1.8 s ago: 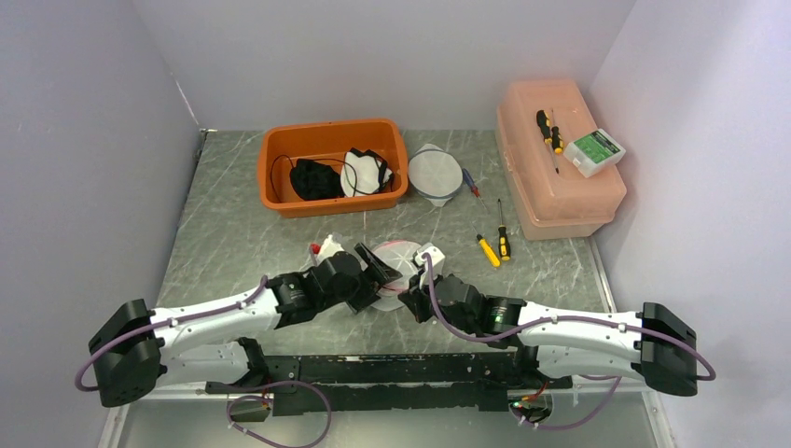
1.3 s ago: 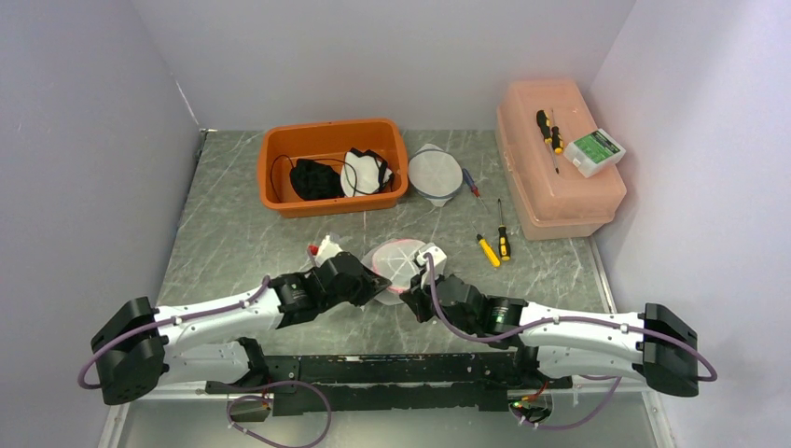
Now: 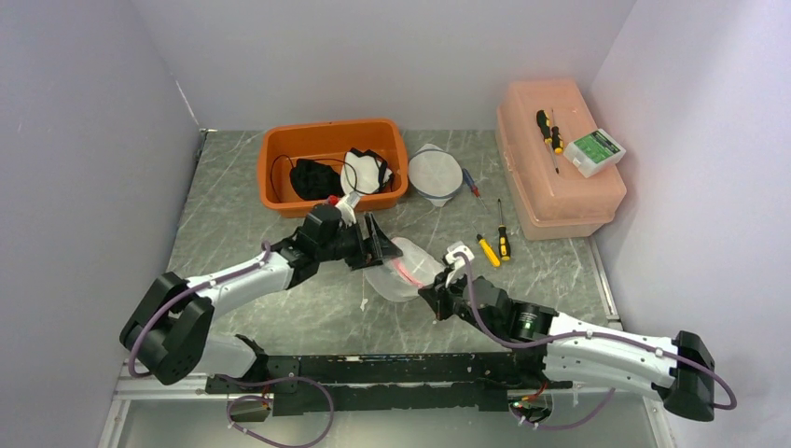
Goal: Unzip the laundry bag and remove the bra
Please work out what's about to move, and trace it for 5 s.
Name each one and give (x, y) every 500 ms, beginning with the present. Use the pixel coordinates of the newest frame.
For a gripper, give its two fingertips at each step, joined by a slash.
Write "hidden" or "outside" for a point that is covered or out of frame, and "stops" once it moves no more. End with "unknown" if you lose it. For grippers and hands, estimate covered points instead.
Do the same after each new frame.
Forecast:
robot's left gripper: (382, 260)/(401, 252) (351, 273)/(374, 259) (376, 286)/(398, 271) (390, 276)/(400, 269) (393, 270)/(393, 270) (387, 269)/(387, 269) (383, 273)/(387, 270) (358, 278)/(382, 268) (351, 261)/(375, 257) (337, 261)/(362, 258) (330, 271)/(354, 269)
robot's right gripper: (420, 289)/(420, 289) (416, 292)/(416, 291) (409, 293)/(410, 293) (406, 293)/(406, 293) (413, 289)/(413, 289) (426, 289)/(427, 289) (424, 292)/(437, 288) (416, 281)/(445, 269) (406, 282)/(434, 267) (394, 253)/(420, 243) (373, 257)/(398, 244)

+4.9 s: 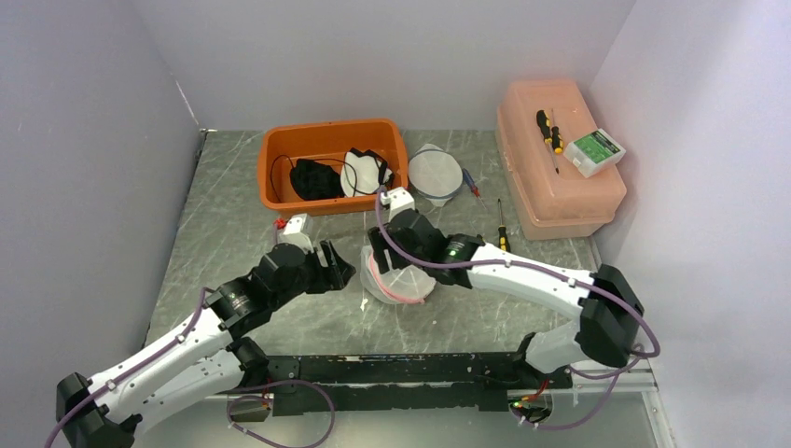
white mesh laundry bag with pink trim: (399, 272) (397, 273) (396, 273) (395, 275) (394, 277) (391, 277) (389, 275) (384, 259) (387, 238) (400, 263) (403, 271)
black bra: hidden hidden hidden (393, 278) (391, 281) (384, 283) (380, 285) (378, 273) (380, 255) (377, 274) (370, 278)
dark red garment: hidden hidden hidden hidden (396, 285) (389, 286) hidden hidden hidden (382, 283) (376, 280)
robot's left gripper: (330, 270)/(354, 268) (332, 277)/(355, 275) (336, 279)/(360, 276) (353, 262)/(379, 260) (368, 254)/(393, 251) (363, 265)/(386, 264) (370, 269)/(370, 269) (352, 245)/(352, 245) (345, 245)/(345, 245) (354, 270)/(354, 270) (344, 271)/(344, 271)
robot's right gripper: (375, 256)/(400, 244) (381, 262)/(390, 257) (390, 259)/(391, 259) (399, 263)/(400, 262) (409, 268)/(410, 268) (416, 259)/(417, 258) (417, 254)/(418, 253) (417, 220)/(418, 219) (431, 194)/(432, 193) (455, 242)/(456, 242) (465, 257)/(488, 256)

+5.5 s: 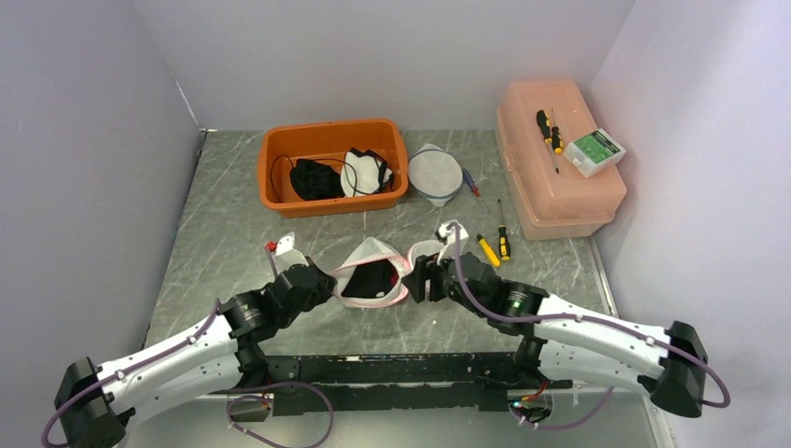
black bra: (368, 280) (368, 280) (370, 278) (370, 277) (370, 278) (371, 279) (371, 280) (368, 287) (369, 291) (370, 289) (392, 253)
dark red garment: (374, 280) (374, 280) (374, 278) hidden hidden hidden hidden (363, 275) (360, 272) stops
robot's right gripper: (403, 277)/(424, 269) (397, 274)/(414, 269) (401, 269)/(419, 263) (376, 275)/(394, 268) (370, 278)/(388, 271) (372, 279)/(381, 276) (375, 278)/(375, 278) (382, 279)/(382, 279) (384, 295)/(385, 294) (380, 291)/(380, 290) (408, 255)/(408, 255)

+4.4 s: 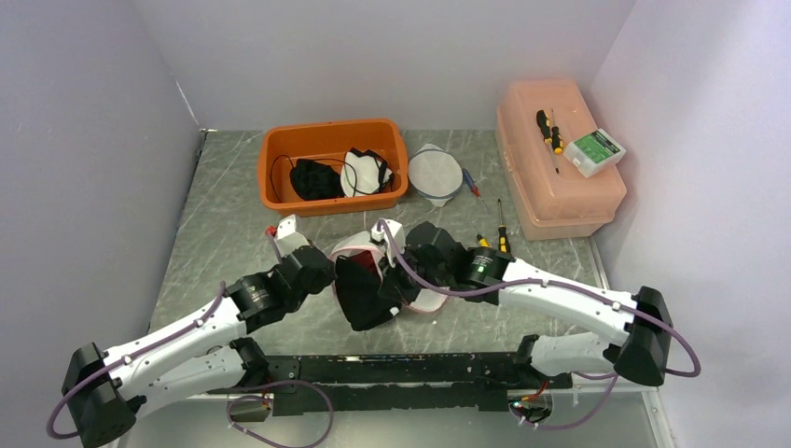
black bra: (367, 293) (389, 257) (406, 229) (400, 233) (400, 238) (395, 245) (395, 249) (387, 228) (358, 150) (315, 160) (315, 173)
robot's left gripper: (332, 263)/(333, 263) (326, 269)/(332, 266) (318, 262)/(345, 252) (375, 246)/(397, 257) (367, 239)/(388, 253) (379, 239)/(397, 258) (389, 249)/(391, 251) (381, 235)/(382, 236) (344, 149)/(344, 149) (312, 164)/(312, 164) (310, 178)/(311, 177)
robot's right gripper: (380, 293)/(380, 292) (402, 261)/(402, 261) (429, 235)/(429, 235) (421, 242)/(421, 242) (421, 247)/(421, 247) (417, 253)/(417, 253) (416, 257)/(417, 256) (426, 260)/(444, 239) (433, 264)/(457, 255) (425, 286)/(446, 278) (426, 288)/(447, 277)

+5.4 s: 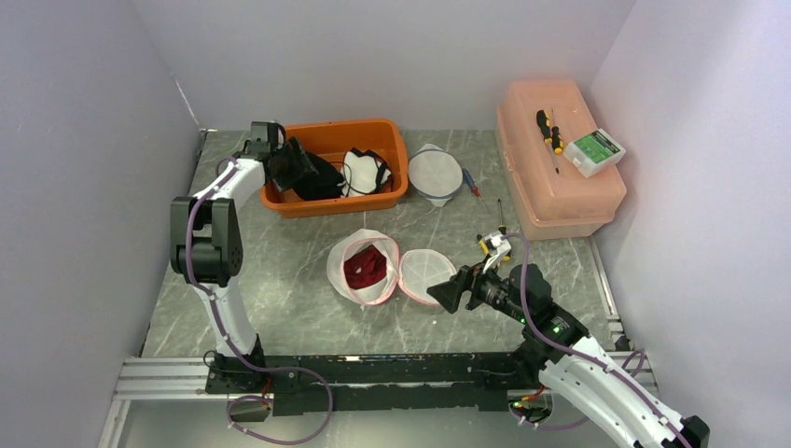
robot's left gripper: (299, 183)/(317, 172) (303, 175)/(333, 162) (340, 264)/(372, 265) (331, 265)/(364, 267) (349, 257)/(358, 258) (348, 262)/(348, 262) (344, 266)/(344, 266) (346, 275)/(346, 275) (345, 277)/(345, 277) (341, 284)/(341, 284) (338, 287)/(338, 287)
robot's right gripper: (428, 289)/(450, 278) (426, 289)/(448, 279) (408, 282)/(429, 278) (385, 281)/(406, 281) (397, 280)/(419, 283) (384, 292)/(404, 305) (398, 276)/(416, 296) (409, 262)/(429, 274) (380, 279)/(399, 286) (382, 276)/(390, 282) (390, 276)/(398, 282)

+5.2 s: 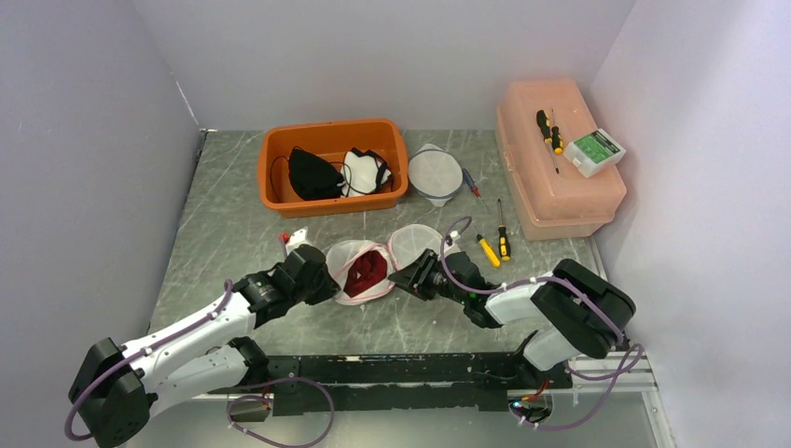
white mesh laundry bag with pink trim: (383, 264) (384, 265) (398, 267) (401, 274) (405, 276) (410, 276) (414, 276) (415, 275) (415, 275) (409, 278) (404, 280)
dark red garment: (365, 274) (370, 266) (393, 263) (391, 277) (394, 280) (399, 281) (403, 282) (404, 281) (402, 280) (398, 283) (393, 285)
robot's left gripper: (338, 286)/(338, 286) (338, 284)/(338, 284) (355, 258)/(355, 258) (352, 289)/(352, 289) (361, 290)/(361, 290) (371, 290)/(371, 290) (377, 296)/(377, 296) (378, 299)/(378, 299) (378, 296)/(378, 296) (376, 297)/(376, 297) (367, 278)/(367, 278)
robot's right gripper: (389, 276)/(395, 281) (399, 263)/(399, 263) (424, 265)/(424, 265) (425, 291)/(444, 288) (391, 274)/(411, 268) (401, 294)/(425, 290) (401, 286)/(426, 284) (400, 288)/(423, 288) (401, 281)/(419, 282) (407, 278)/(408, 278) (404, 284)/(405, 284)

